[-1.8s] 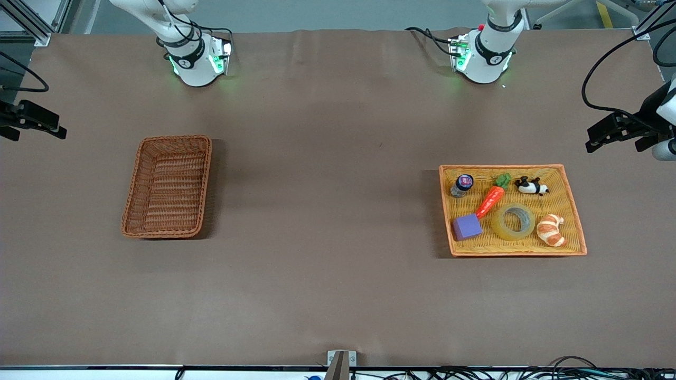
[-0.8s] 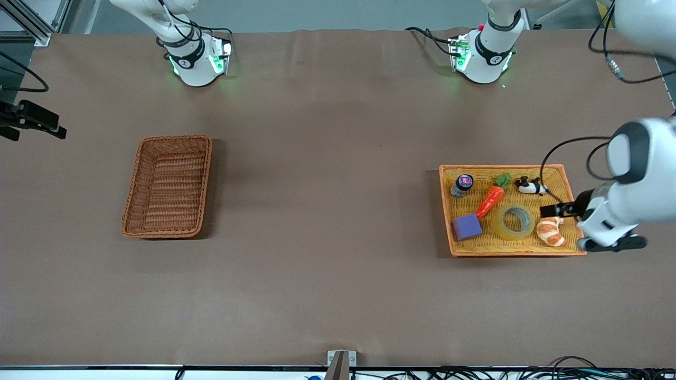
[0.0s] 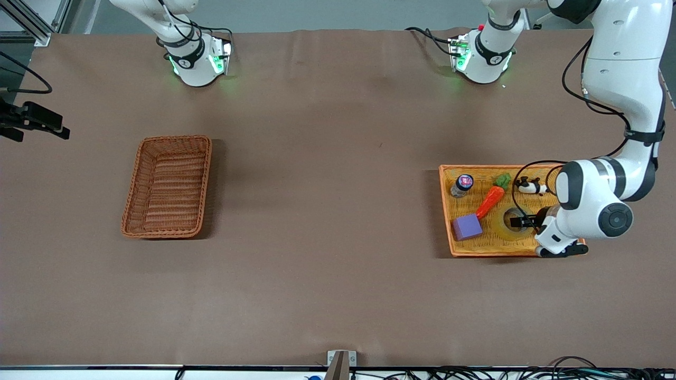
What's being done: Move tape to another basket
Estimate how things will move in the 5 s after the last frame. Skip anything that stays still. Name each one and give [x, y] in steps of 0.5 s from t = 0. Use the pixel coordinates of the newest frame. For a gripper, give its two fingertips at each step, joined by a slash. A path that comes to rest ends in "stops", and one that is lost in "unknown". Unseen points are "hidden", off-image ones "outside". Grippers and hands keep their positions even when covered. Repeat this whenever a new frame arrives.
yellowish tape roll: [513, 222] [516, 222] [507, 218] [444, 204] [365, 196] [310, 197] [300, 207] [303, 205] stops
robot's left gripper: [515, 222]/[542, 219] [520, 222]/[531, 221] [535, 217]/[542, 217] [458, 208]/[466, 209] [368, 193]/[375, 194] [318, 204]/[325, 205] [305, 202]/[312, 202] [300, 208]/[323, 209] [359, 207]/[393, 205] [468, 221]/[505, 217] [572, 209]/[613, 201]
robot's right gripper: [24, 137]/[67, 135] [24, 137]/[67, 135] [21, 137]/[64, 134] [19, 137]/[62, 134] [17, 137]/[60, 134] [12, 140]/[55, 136] [16, 153]/[59, 149] [32, 157]/[72, 152] [133, 183]/[168, 180] [218, 193]/[251, 193] [269, 197]/[298, 197]

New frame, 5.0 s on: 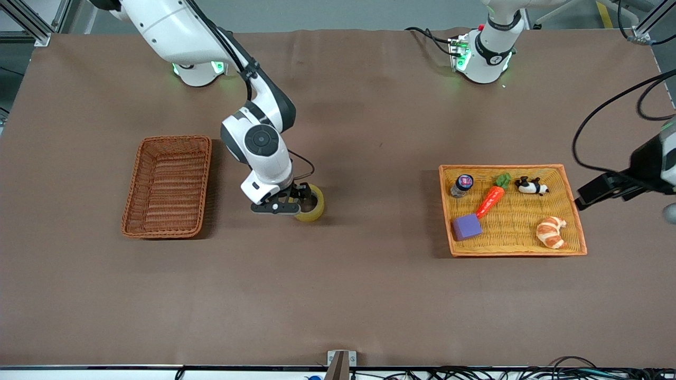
yellowish tape roll: [306, 202] [306, 202] [306, 202] [306, 202] [296, 206] [234, 205] [167, 192] [161, 183] [169, 183] [174, 186] [174, 187]
robot's left gripper: [578, 207]/[619, 198] [601, 161]/[647, 156] [595, 156]/[641, 152] [581, 163]/[625, 160] [581, 159]/[623, 156] [584, 157]/[627, 154] [621, 144]/[668, 137] [594, 161]/[636, 157] stops
robot's right gripper: [271, 198]/[300, 198] [275, 202]/[302, 203] [280, 202]/[306, 201] [286, 203]/[301, 203] [283, 205]/[289, 205] [217, 204]/[224, 205] [141, 196]/[148, 195] [142, 184]/[149, 183] [152, 184]/[159, 183] [153, 189]/[167, 186] [119, 186]/[149, 182]

